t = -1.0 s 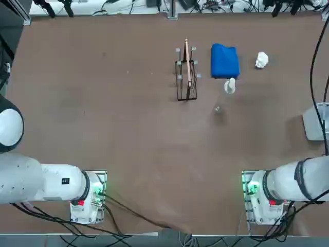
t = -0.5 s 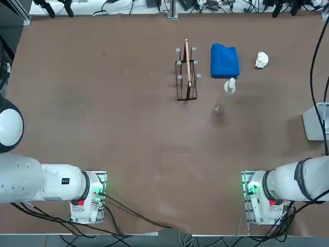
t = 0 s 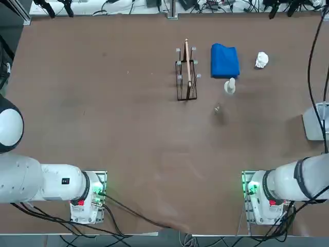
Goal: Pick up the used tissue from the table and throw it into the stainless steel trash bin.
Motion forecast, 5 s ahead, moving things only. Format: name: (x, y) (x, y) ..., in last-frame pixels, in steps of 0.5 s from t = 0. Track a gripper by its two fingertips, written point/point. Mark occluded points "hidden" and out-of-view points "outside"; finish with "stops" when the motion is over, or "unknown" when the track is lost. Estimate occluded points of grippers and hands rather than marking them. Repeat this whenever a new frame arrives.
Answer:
crumpled white tissue: (262, 60) (262, 60) (262, 60) (262, 60) (261, 61) (261, 61) (261, 61) (265, 61) (281, 61) (302, 69) (320, 81)
right gripper: (271, 19)/(289, 16) (267, 28)/(282, 24) (260, 44)/(273, 41) (259, 53)/(271, 49) (258, 58)/(270, 54) (258, 62)/(268, 59) (258, 64)/(267, 60) (262, 63)/(268, 58) (278, 63)/(281, 59) (300, 73)/(303, 68) (316, 81)/(319, 76)

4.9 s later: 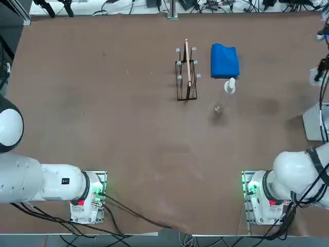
crumpled white tissue: (318, 77) (327, 96) (326, 109) (326, 117) stops
right gripper: (316, 81)/(319, 76) outside outside outside outside (307, 40)/(309, 36) (289, 20)/(301, 12) (274, 8)/(291, 6) (273, 9)/(292, 7) (275, 11)/(295, 9) (277, 12)/(297, 10)

